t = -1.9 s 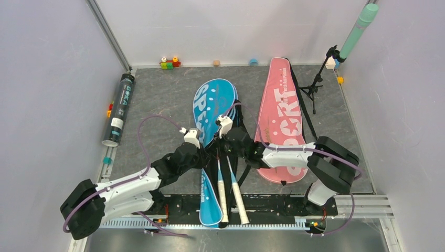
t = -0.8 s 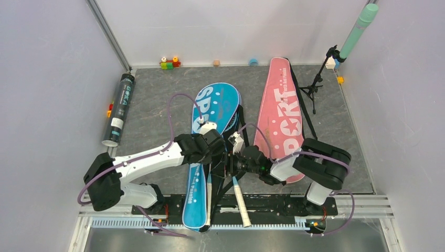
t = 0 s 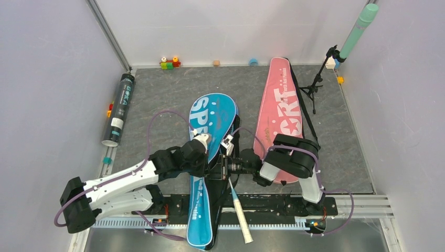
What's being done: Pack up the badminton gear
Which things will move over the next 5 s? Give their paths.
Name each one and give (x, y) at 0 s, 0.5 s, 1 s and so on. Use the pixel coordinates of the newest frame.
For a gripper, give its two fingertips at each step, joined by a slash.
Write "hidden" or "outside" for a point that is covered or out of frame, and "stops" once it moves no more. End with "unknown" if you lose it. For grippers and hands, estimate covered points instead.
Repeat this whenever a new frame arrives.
blue racket bag: (210, 159) (212, 159) (209, 156) (208, 156) (209, 157) (210, 158) (208, 156) (202, 155) (194, 157) (200, 156) (203, 156)
badminton racket with cream grip: (227, 171) (228, 170) (223, 164) (217, 166) (217, 170) (217, 170) (214, 168) (211, 160) (204, 159) (208, 159) (211, 159)
robot's left gripper: (210, 172)/(210, 172) (209, 167)/(209, 167) (205, 165)/(205, 165) (207, 165)/(207, 165) (210, 168)/(210, 168) (208, 167)/(208, 167) (209, 165)/(209, 165) (208, 164)/(208, 164) (208, 167)/(208, 167) (208, 164)/(208, 164) (205, 162)/(205, 162)
robot's right gripper: (204, 176)/(205, 176) (208, 163)/(213, 161) (231, 184)/(238, 175) (229, 205)/(231, 201) (213, 191)/(215, 187) (227, 205)/(231, 196) (217, 206)/(225, 197) (220, 190)/(223, 189) (214, 184)/(216, 183) (209, 189)/(215, 183) (230, 161)/(244, 152)

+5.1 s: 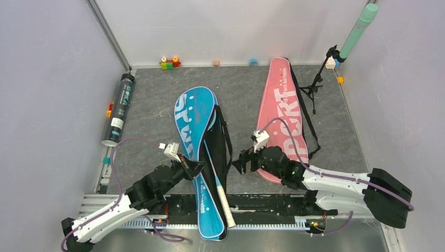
blue racket bag: (203, 156) (204, 157) (204, 153) (206, 149) (212, 144) (215, 141) (222, 141) (226, 138) (212, 116) (239, 129) (249, 129)
badminton racket with cream grip: hidden hidden hidden (211, 155) hidden hidden (227, 145) hidden hidden hidden hidden
badminton racket with cream grip: (211, 159) (212, 161) (212, 156) (214, 151) (218, 146) (220, 143) (227, 145) (231, 140) (215, 117) (242, 124) (251, 125)
robot's left gripper: (205, 162)/(205, 162) (210, 163)/(210, 163) (211, 163)/(211, 163) (204, 157)/(204, 157) (203, 151)/(210, 149) (198, 149)/(213, 146) (209, 144)/(211, 143) (211, 143)/(211, 143) (193, 110)/(209, 119) (220, 93)/(227, 121) (202, 117)/(199, 139)
robot's right gripper: (232, 163)/(246, 154) (217, 157)/(231, 151) (211, 155)/(211, 155) (223, 126)/(223, 126) (223, 119)/(223, 119) (219, 121)/(219, 121) (217, 143)/(226, 132) (231, 144)/(231, 144) (225, 100)/(225, 100) (253, 108)/(253, 108) (263, 113)/(263, 113)

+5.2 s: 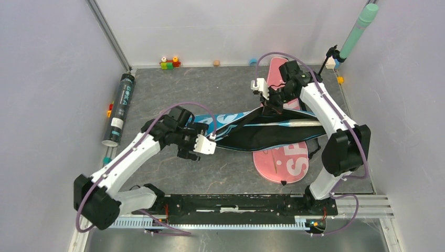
blue racket bag: (252, 129) (252, 124) (247, 125) (240, 133) (240, 135) (242, 135) (244, 133) (244, 130) (245, 126) (243, 126) (240, 127)
badminton racket with cream grip: (254, 125) (254, 120) (250, 123) (243, 130) (242, 132) (244, 132) (246, 130) (248, 127) stops
robot's left gripper: (201, 133)/(195, 153) (202, 125)/(202, 137) (203, 124)/(203, 124) (202, 139)/(202, 139) (203, 141)/(203, 141) (203, 141)/(203, 141) (204, 142)/(204, 142) (203, 137)/(203, 137) (206, 139)/(206, 139) (211, 107)/(219, 123) (237, 115)/(241, 129)
robot's right gripper: (262, 113)/(262, 113) (261, 115)/(261, 115) (265, 115)/(268, 110) (262, 123)/(277, 116) (264, 133)/(273, 133) (266, 134)/(273, 138) (268, 129)/(268, 129) (266, 106)/(266, 106) (266, 97)/(266, 97) (261, 100)/(261, 100) (262, 100)/(262, 100)

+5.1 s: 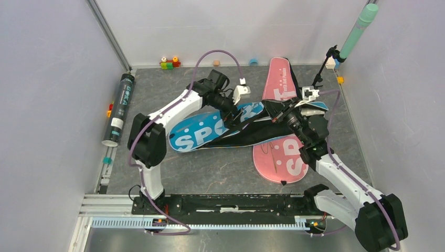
blue racket bag: (240, 127) (240, 127) (241, 127) (239, 132) (235, 137) (232, 142) (232, 143) (233, 143) (232, 143) (231, 142) (227, 134)
badminton racket with cream grip: (247, 123) (247, 123) (250, 124) (245, 126) (239, 132) (236, 139) (236, 138) (238, 138) (238, 137) (238, 137) (234, 129)
robot's left gripper: (239, 116)/(242, 129) (252, 107)/(253, 121) (266, 112)/(267, 114) (253, 99)/(253, 99) (243, 115)/(245, 122) (246, 115)/(249, 128) (246, 107)/(250, 121) (250, 111)/(250, 126) (260, 120)/(262, 133) (257, 116)/(261, 132) (250, 125)/(250, 125)
robot's right gripper: (262, 100)/(262, 100) (262, 100)/(262, 100) (263, 102)/(263, 102) (278, 113)/(278, 113) (283, 103)/(283, 103) (269, 100)/(269, 100) (270, 99)/(270, 99) (271, 98)/(271, 98) (271, 100)/(271, 100) (275, 105)/(275, 105) (280, 107)/(280, 107)

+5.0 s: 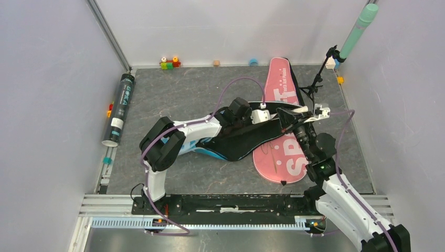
blue racket bag: (228, 134) (207, 134) (185, 139) (178, 140) (177, 140) (177, 139) (177, 136) (177, 121) (172, 113) (187, 108) (190, 108)
badminton racket with cream grip: hidden (209, 132) (200, 142) (191, 144) (188, 147) (187, 148) (186, 146) (180, 135) (186, 116) (198, 115) (204, 110)
badminton racket with cream grip: (235, 129) (209, 129) (200, 140) (191, 142) (188, 144) (188, 145) (186, 143) (180, 133) (185, 114) (198, 114) (203, 109)
robot's left gripper: (250, 125)/(250, 125) (225, 133)/(225, 133) (214, 145)/(214, 145) (207, 150)/(207, 150) (201, 155)/(201, 155) (200, 157)/(200, 157) (199, 153)/(199, 153) (198, 132)/(198, 132) (194, 109)/(194, 109) (212, 115)/(212, 115) (214, 109)/(214, 109)
robot's right gripper: (280, 107)/(280, 107) (324, 90)/(324, 90) (272, 98)/(279, 90) (243, 142)/(240, 132) (237, 145)/(230, 138) (233, 147)/(227, 140) (227, 138)/(227, 138) (245, 114)/(245, 114) (260, 101)/(260, 101) (274, 91)/(274, 91) (284, 101)/(284, 101)

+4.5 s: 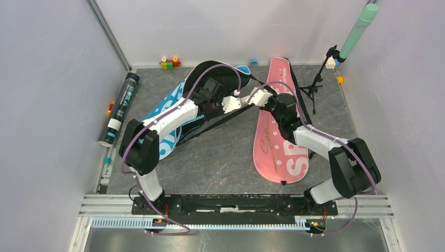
blue racket bag: (188, 108) (190, 108) (196, 108) (209, 110) (210, 125) (208, 144) (211, 142) (213, 140) (211, 143) (210, 143) (208, 140)
badminton racket with cream grip: (200, 116) (204, 110) (213, 107) (225, 114) (224, 129) (221, 146) (223, 145) (225, 145) (225, 145) (224, 144) (221, 141)
badminton racket with cream grip: (199, 114) (203, 108) (212, 105) (225, 113) (223, 127) (220, 144) (222, 143) (223, 142) (223, 142) (223, 142) (220, 139)
robot's left gripper: (212, 115)/(212, 115) (213, 109)/(213, 109) (198, 109)/(199, 113) (213, 104)/(216, 122) (202, 98)/(218, 113) (221, 144)/(233, 154) (195, 146)/(211, 151) (181, 151)/(199, 149) (181, 164)/(198, 161) (179, 167)/(195, 162) (169, 157)/(183, 151)
robot's right gripper: (275, 92)/(275, 92) (284, 101)/(284, 101) (293, 94)/(293, 94) (293, 92)/(293, 92) (288, 101)/(288, 101) (279, 113)/(279, 113) (287, 126)/(295, 120) (261, 138)/(270, 119) (257, 128)/(247, 113) (241, 145)/(229, 134) (227, 128)/(227, 128)

